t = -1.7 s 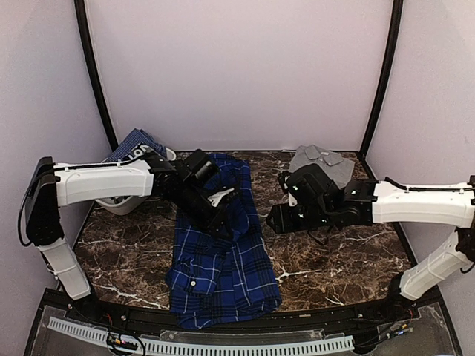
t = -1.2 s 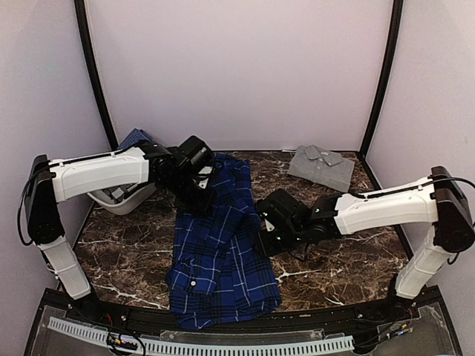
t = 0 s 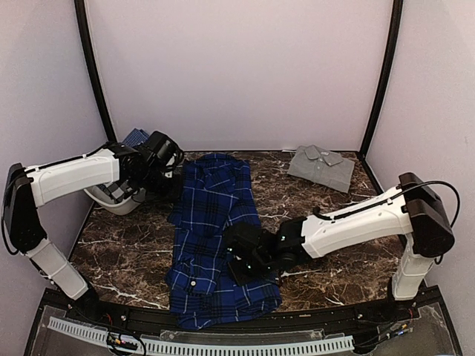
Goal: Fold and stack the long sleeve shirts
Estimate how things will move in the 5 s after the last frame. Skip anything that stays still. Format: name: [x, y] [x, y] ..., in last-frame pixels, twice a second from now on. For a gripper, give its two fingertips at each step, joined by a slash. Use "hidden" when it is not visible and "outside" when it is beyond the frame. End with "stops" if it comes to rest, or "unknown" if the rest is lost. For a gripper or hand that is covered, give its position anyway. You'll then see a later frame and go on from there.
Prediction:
blue plaid long sleeve shirt: [220, 246] [228, 236] [236, 220] [235, 220] [235, 220] [234, 220] [233, 220] stops
robot's left gripper: [179, 200]/[180, 200] [202, 222]/[203, 221] [212, 201]/[213, 201] [212, 201]/[213, 201] [212, 201]/[213, 201] [212, 201]/[213, 201] [212, 201]/[213, 201] [212, 201]/[213, 201] [214, 191]/[214, 191] [254, 201]/[254, 201] [254, 247]/[255, 247]
robot's right gripper: [230, 275]/[240, 270] [233, 284]/[247, 278] [246, 266]/[260, 260] [248, 272]/[259, 266] [255, 268]/[256, 267] [252, 258]/[252, 258] [237, 263]/[237, 263] [239, 278]/[239, 278] [233, 246]/[246, 242] [288, 199]/[301, 202] [287, 211]/[300, 213]

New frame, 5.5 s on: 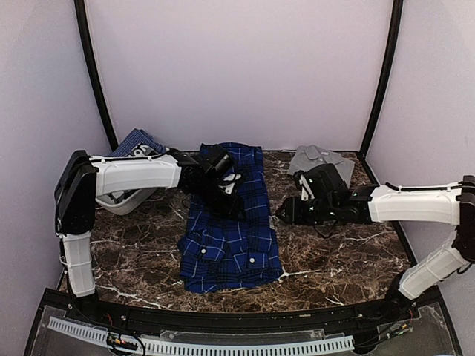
blue plaid long sleeve shirt: [230, 220] [230, 220] [230, 220] [228, 226] [241, 258] [240, 260] [240, 258] [240, 258] [240, 256] [239, 245] [236, 227]
robot's left gripper: [231, 217]/[244, 219] [219, 177]/[227, 175] [220, 181]/[227, 178] [216, 187]/[222, 183] [216, 219]/[224, 216] [210, 196]/[218, 193] [208, 195]/[215, 192] [215, 194]/[223, 191] [225, 216]/[232, 213] [227, 186]/[233, 183] [230, 176]/[238, 173]
robot's right gripper: [277, 212]/[290, 214] [256, 180]/[261, 181] [242, 177]/[246, 180] [247, 185]/[251, 188] [253, 217]/[258, 219] [237, 190]/[240, 191] [228, 182]/[232, 185] [236, 159]/[242, 163] [250, 194]/[256, 196] [251, 219]/[258, 220] [245, 241]/[252, 242]

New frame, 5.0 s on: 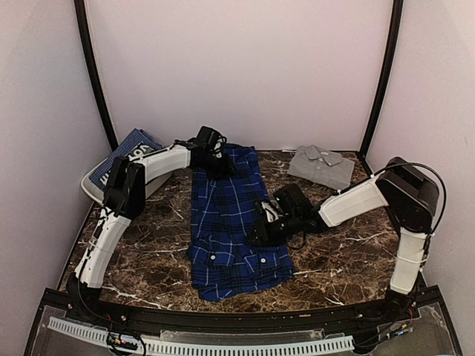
blue plaid long sleeve shirt: [236, 225] [236, 225] [236, 225] [236, 225] [236, 225] [236, 225] [235, 225] [233, 227] [233, 232] [232, 235] [231, 227]
robot's left gripper: [231, 177]/[239, 173] [219, 172]/[228, 168] [175, 227]/[185, 222] [176, 248]/[185, 243] [181, 257]/[189, 253] [182, 259]/[192, 254] [187, 265]/[196, 259] [196, 268]/[198, 266] [193, 277]/[200, 272] [195, 282]/[198, 280] [199, 262]/[200, 261]
robot's right gripper: [245, 242]/[252, 243] [246, 228]/[254, 229] [272, 237]/[281, 237] [289, 247]/[302, 249] [285, 251]/[298, 252] [277, 253]/[290, 255] [267, 260]/[275, 261] [269, 265]/[272, 265] [271, 271]/[271, 271] [270, 275]/[270, 275] [262, 250]/[262, 250]

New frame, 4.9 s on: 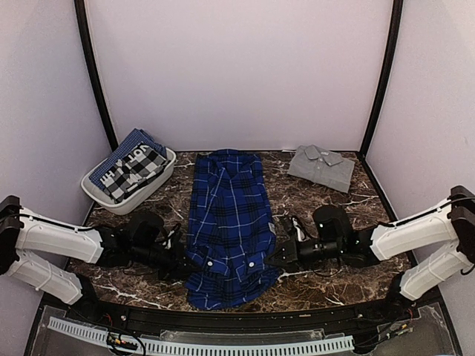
blue plaid long sleeve shirt: [232, 231] [231, 209] [231, 198] [233, 207] [235, 215] [235, 214] [236, 209] stops
robot's left gripper: [200, 270]/[200, 270] [197, 226]/[197, 226] [205, 217]/[205, 217] [207, 230]/[207, 230] [206, 242]/[209, 236] [202, 235]/[211, 218] [202, 227]/[211, 210] [200, 227]/[211, 212] [192, 229]/[208, 220] [225, 236]/[247, 243] [226, 236]/[244, 248]
robot's right gripper: [264, 261]/[265, 261] [258, 209]/[258, 209] [257, 211]/[258, 211] [267, 231]/[267, 231] [269, 231]/[271, 233] [264, 220]/[272, 232] [259, 204]/[272, 221] [258, 203]/[273, 218] [259, 207]/[274, 221] stops

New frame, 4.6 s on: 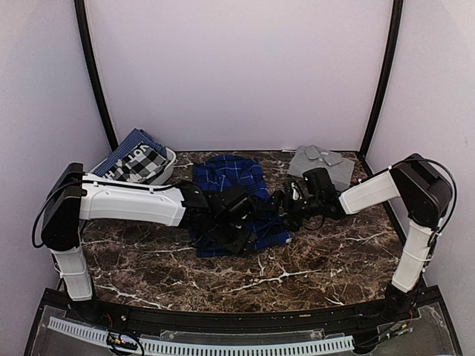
robot's left gripper: [229, 236]/[251, 247] [227, 235]/[241, 245] [227, 215]/[233, 218] [223, 189]/[233, 193] [206, 171]/[228, 174] [185, 205]/[203, 202] [199, 211]/[211, 207] [200, 200]/[201, 200] [194, 208]/[197, 207] [186, 193]/[200, 190] [226, 188]/[238, 186]
robot's right gripper: [259, 208]/[274, 223] [258, 210]/[273, 223] [257, 208]/[273, 220] [259, 202]/[275, 214] [258, 200]/[274, 203] [267, 202]/[281, 203] [271, 204]/[282, 204] [271, 197]/[271, 197] [264, 202]/[269, 201] [264, 182]/[273, 180] [264, 198]/[268, 197]

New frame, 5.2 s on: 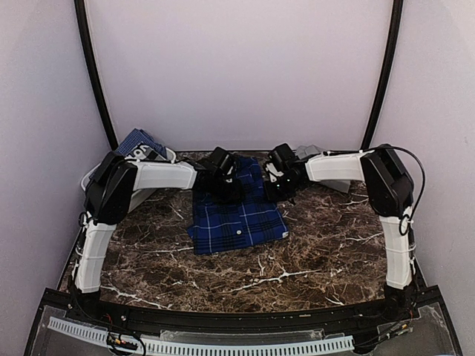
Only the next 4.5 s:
blue plaid long sleeve shirt: [235, 205] [237, 202] [237, 202] [240, 215] [243, 226] stops
robot's left gripper: [234, 200]/[245, 198] [234, 197]/[245, 195] [235, 197]/[245, 196] [243, 212]/[254, 211] [237, 214]/[252, 213] [192, 229]/[207, 225] [180, 273]/[192, 267] [188, 279]/[198, 273] [194, 281]/[202, 277] [199, 279]/[201, 277]
robot's right gripper: [264, 200]/[270, 199] [268, 203]/[278, 201] [271, 232]/[280, 229] [283, 253]/[293, 250] [290, 257]/[307, 255] [299, 262]/[311, 263] [297, 269]/[306, 271] [297, 269]/[305, 272] [293, 268]/[299, 271] [293, 271]/[296, 272]

